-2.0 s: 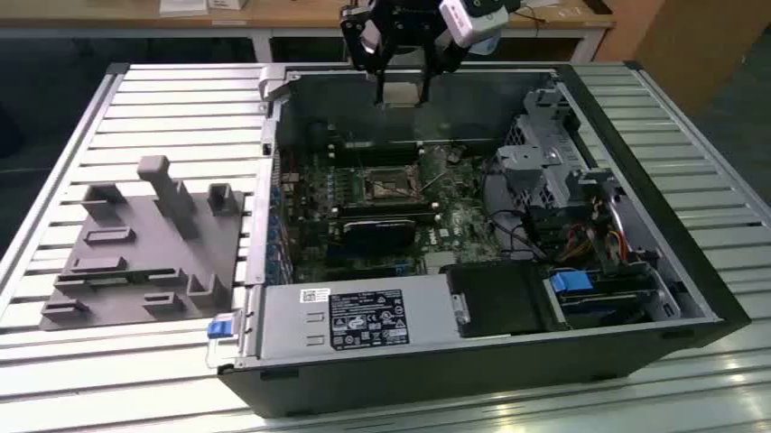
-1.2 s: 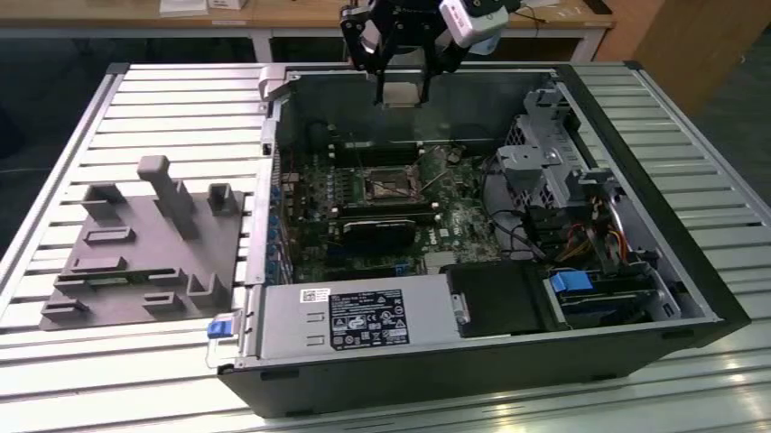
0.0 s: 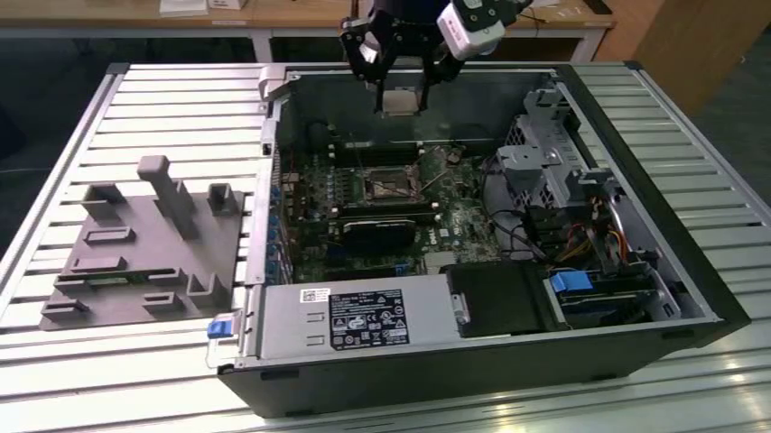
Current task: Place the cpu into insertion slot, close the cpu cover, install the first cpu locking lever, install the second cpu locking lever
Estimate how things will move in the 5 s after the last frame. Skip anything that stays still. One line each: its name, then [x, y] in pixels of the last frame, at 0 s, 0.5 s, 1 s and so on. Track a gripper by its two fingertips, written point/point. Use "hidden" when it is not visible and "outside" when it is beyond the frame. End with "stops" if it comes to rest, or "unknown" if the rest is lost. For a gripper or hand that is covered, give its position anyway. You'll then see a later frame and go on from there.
square silver CPU: [400, 103] [399, 109] [399, 114] [399, 118] [399, 123] [399, 125] [399, 126] stops
gripper: [417, 117]/[383, 117] [416, 122]/[382, 122] [415, 127]/[382, 127] [414, 132]/[381, 132] [414, 135]/[381, 135] [414, 138]/[382, 137] [415, 140]/[383, 137] [416, 141]/[384, 136] [417, 143]/[385, 136] stops

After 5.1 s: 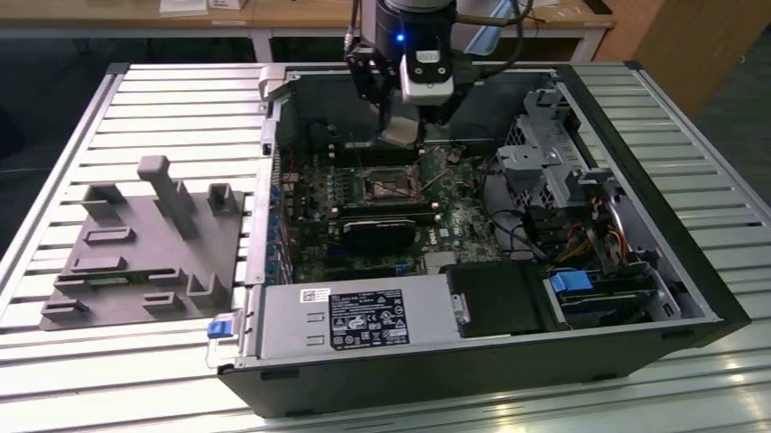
square silver CPU: [401, 131] [401, 133] [402, 134] [402, 136] [402, 137] [403, 139] [403, 141] [404, 144] [404, 147] [404, 150] [404, 153]
gripper: [418, 148]/[388, 137] [418, 150]/[389, 137] [418, 152]/[391, 138] [418, 153]/[392, 138] [418, 155]/[393, 139] [418, 158]/[395, 140] [418, 160]/[397, 141] [417, 164]/[398, 143] [416, 167]/[400, 146] [415, 170]/[402, 148] [414, 173]/[403, 150]

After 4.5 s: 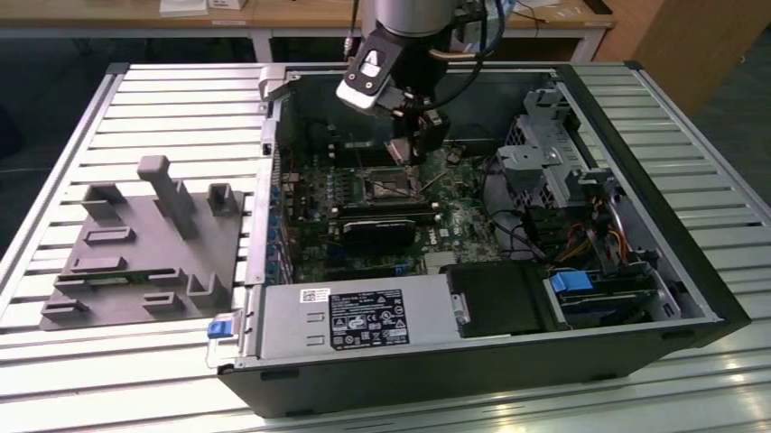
square silver CPU: [404, 150] [404, 153] [405, 157] [405, 160] [403, 162] [402, 164] [401, 166] stops
gripper: [415, 170]/[402, 148] [414, 173]/[403, 150] [412, 179]/[405, 155] [411, 182]/[405, 159] [409, 184]/[403, 161] [407, 186]/[401, 163] [405, 187]/[400, 164] stops

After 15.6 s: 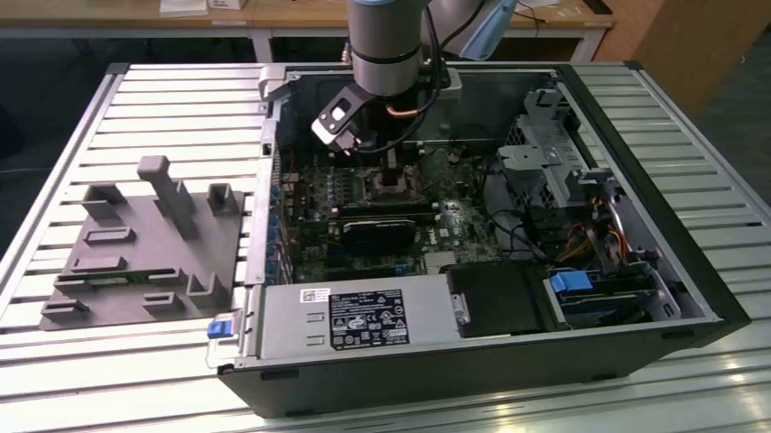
gripper: [390, 190]/[389, 177] [389, 184]/[389, 182] [389, 183]/[389, 183] [392, 183]/[392, 183] [393, 183]/[393, 183] [393, 181]/[393, 180] [394, 176]/[394, 176] [394, 170]/[394, 170] [395, 164]/[395, 164] stops

